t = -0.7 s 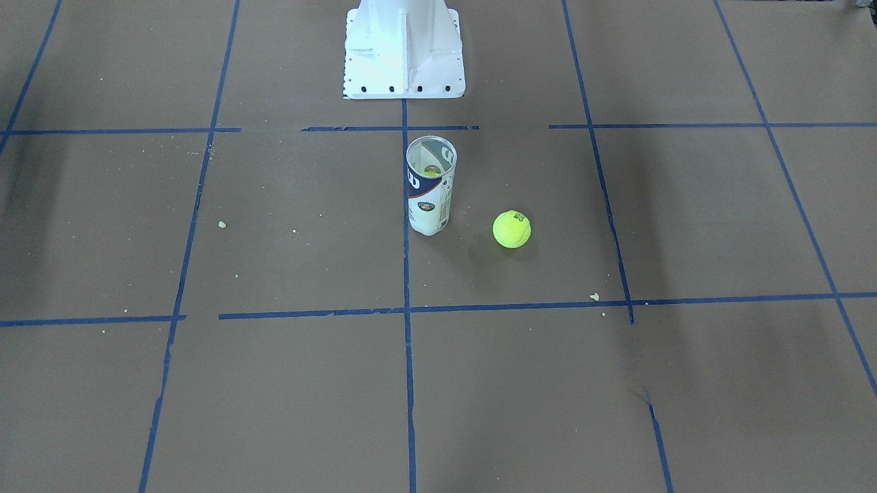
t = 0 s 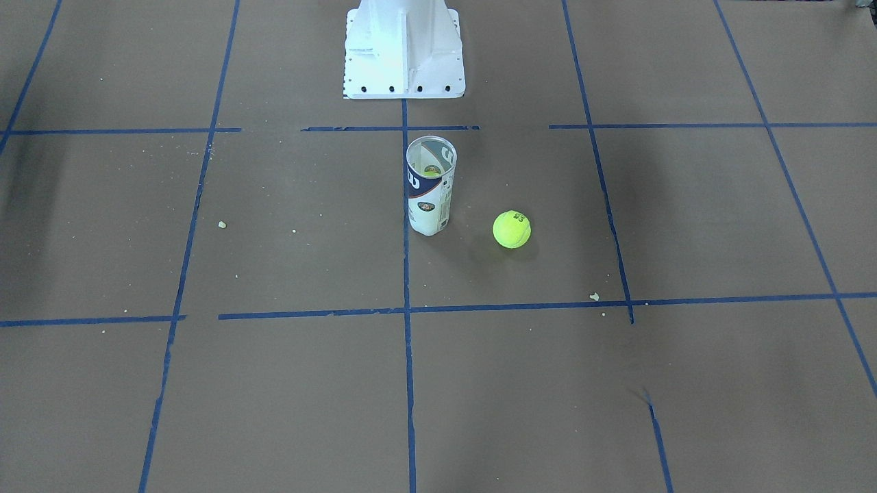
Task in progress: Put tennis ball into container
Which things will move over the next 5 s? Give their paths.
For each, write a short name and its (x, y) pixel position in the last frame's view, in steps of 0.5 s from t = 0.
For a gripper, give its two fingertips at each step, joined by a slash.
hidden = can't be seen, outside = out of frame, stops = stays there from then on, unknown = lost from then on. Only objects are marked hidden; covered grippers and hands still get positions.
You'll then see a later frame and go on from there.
yellow-green tennis ball: (511, 229) (511, 229) (511, 229) (511, 229) (511, 229) (511, 229) (517, 218) (525, 203) (533, 188) (504, 140) (480, 139)
robot's left gripper: outside outside/(820, 194) (705, 194)/(647, 193) (610, 226)/(560, 222) (555, 217)/(510, 216) (542, 227)/(497, 227) (532, 235)/(498, 235) (532, 229)/(500, 229) (553, 188)/(515, 189) (533, 138)/(490, 142) (471, 140)/(430, 144)

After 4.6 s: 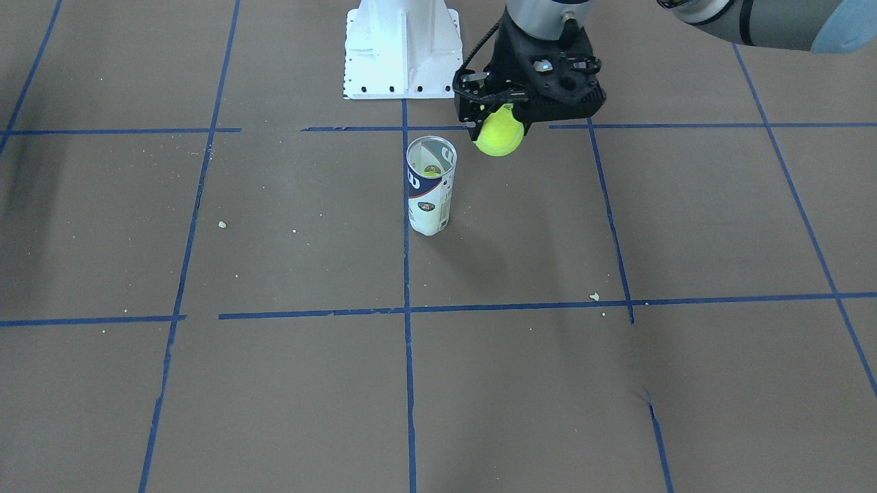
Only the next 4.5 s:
yellow-green tennis ball: (499, 131) (476, 141) (454, 150) (432, 160) stops
robot's left gripper: (521, 137)/(478, 141) (467, 142)/(426, 146) (457, 145)/(417, 149) (462, 143)/(407, 147) (474, 132)/(416, 133) (594, 182)/(530, 178) (863, 239)/(793, 232) outside outside outside

